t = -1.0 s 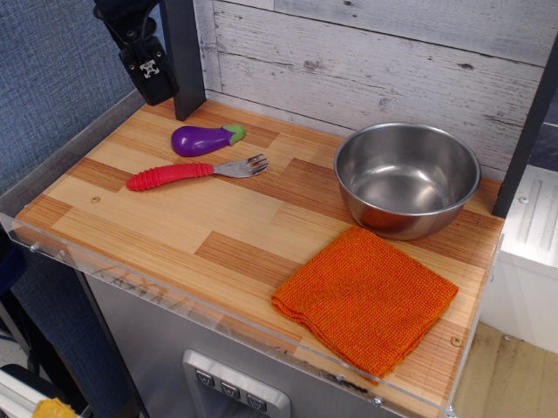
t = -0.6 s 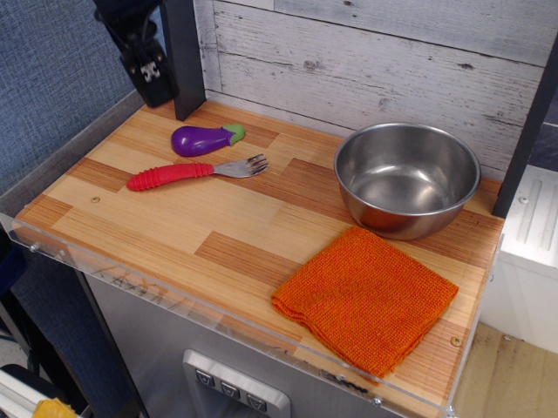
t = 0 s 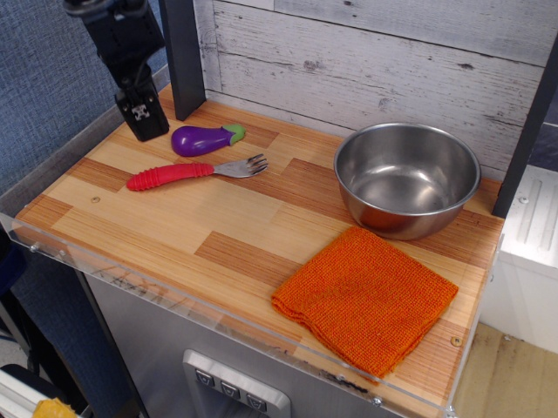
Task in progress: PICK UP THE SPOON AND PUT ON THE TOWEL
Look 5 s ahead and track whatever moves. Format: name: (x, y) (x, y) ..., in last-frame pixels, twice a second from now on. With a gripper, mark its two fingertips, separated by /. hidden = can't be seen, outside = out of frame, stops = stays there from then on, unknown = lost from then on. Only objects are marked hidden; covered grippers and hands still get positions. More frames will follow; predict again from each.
red-handled metal fork: (197, 172) (197, 172) (197, 172) (197, 170) (196, 167) (191, 138) (182, 89) (196, 113) (220, 197) (252, 246) (289, 268)
black robot gripper: (153, 137)/(152, 100) (153, 168)/(153, 131) (167, 188)/(165, 152) (168, 190)/(168, 162) (167, 186)/(167, 172) (159, 160)/(159, 144) (146, 116)/(147, 98) (146, 140)/(156, 121) (160, 215)/(173, 192) (195, 257)/(207, 236) (239, 276)/(248, 256)

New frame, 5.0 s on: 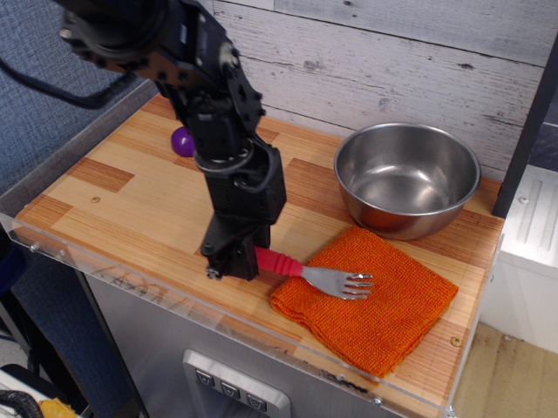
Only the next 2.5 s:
black robot gripper: (239, 276)/(248, 256) (237, 285)/(254, 248) (229, 292)/(256, 242) (218, 256)/(245, 204) (189, 180)/(213, 121) (173, 164)/(192, 104)

